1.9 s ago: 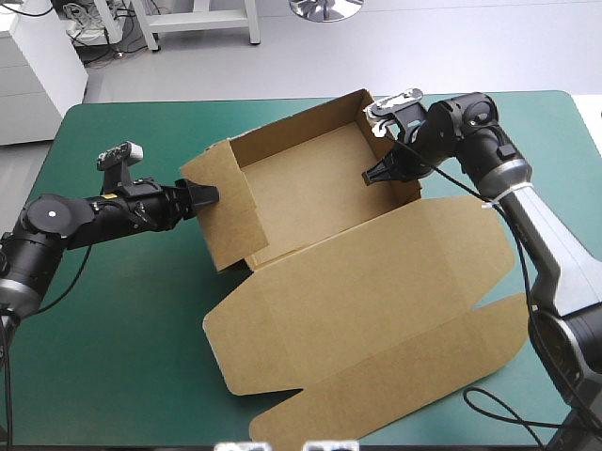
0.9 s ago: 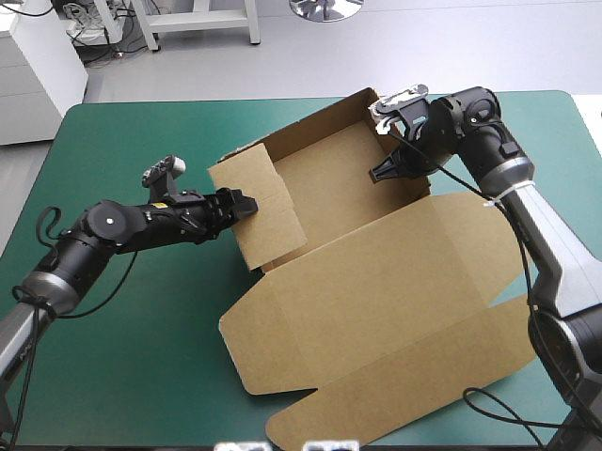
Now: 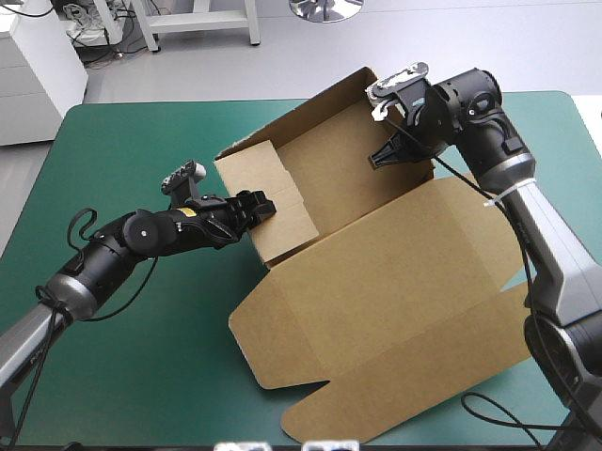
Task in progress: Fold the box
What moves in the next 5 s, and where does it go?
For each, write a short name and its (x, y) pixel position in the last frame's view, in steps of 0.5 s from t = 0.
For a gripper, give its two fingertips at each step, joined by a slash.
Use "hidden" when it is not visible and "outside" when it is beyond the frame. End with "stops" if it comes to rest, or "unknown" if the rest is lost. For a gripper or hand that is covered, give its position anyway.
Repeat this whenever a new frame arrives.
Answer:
brown cardboard box: (369, 255) (363, 254) (362, 251) (353, 249) (340, 249) (329, 291) (325, 306) (317, 303) (308, 299) stops
left gripper: (274, 207)/(273, 212) (273, 212)/(271, 218) (262, 220)/(242, 226) (251, 213)/(229, 219) (238, 206)/(221, 210) (237, 226)/(230, 228) (241, 240)/(234, 241) (242, 228)/(221, 228) (243, 215)/(207, 214) (238, 197)/(193, 196) (218, 180)/(171, 181)
right gripper: (404, 161)/(410, 158) (400, 162)/(406, 159) (401, 160)/(407, 157) (397, 160)/(404, 157) (392, 163)/(398, 161) (391, 206)/(398, 205) (387, 228)/(393, 227) (377, 218)/(400, 216) (367, 206)/(407, 204) (364, 197)/(411, 194) (363, 191)/(411, 188)

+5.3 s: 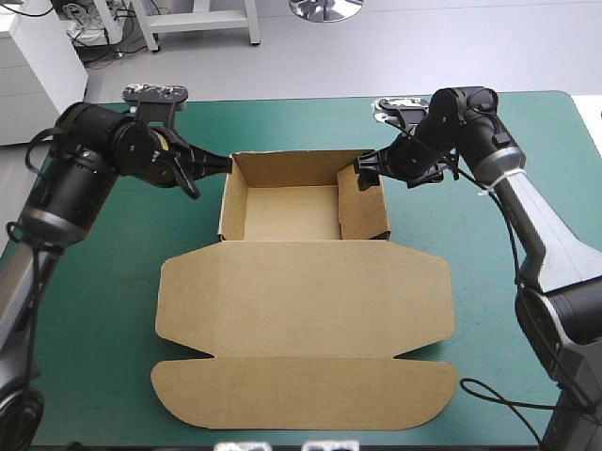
brown cardboard box: (305, 297) (305, 297) (305, 297) (305, 297) (312, 301) (343, 253) (465, 221) (515, 247) (520, 255) stops
left gripper: (204, 172)/(154, 175) (132, 250)/(73, 254) (118, 306)/(58, 312) (104, 362)/(44, 369) (104, 373)/(44, 381) (106, 373)/(46, 381) (106, 373)/(46, 381) (106, 375)/(46, 382) stops
right gripper: (362, 189)/(410, 186) (362, 189)/(410, 186) (360, 206)/(404, 203) (358, 223)/(398, 221) (367, 225)/(388, 223) (409, 181)/(416, 179) (545, 162)/(548, 163) (600, 194)/(600, 198) (600, 206)/(600, 216) outside (520, 163)/(575, 163)

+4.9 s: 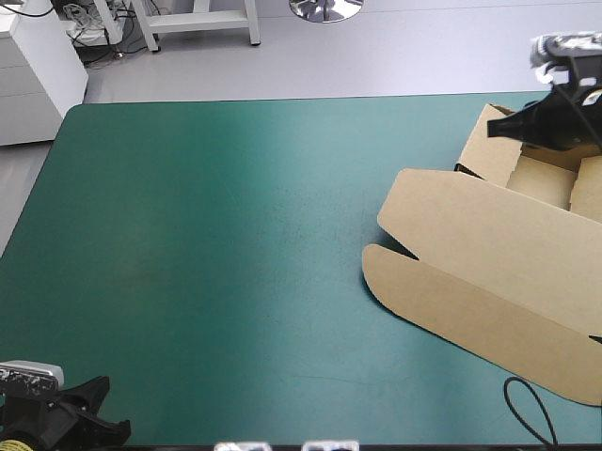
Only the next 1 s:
right gripper: (527, 144)/(581, 146) (500, 225)/(558, 217) (503, 300)/(560, 289)

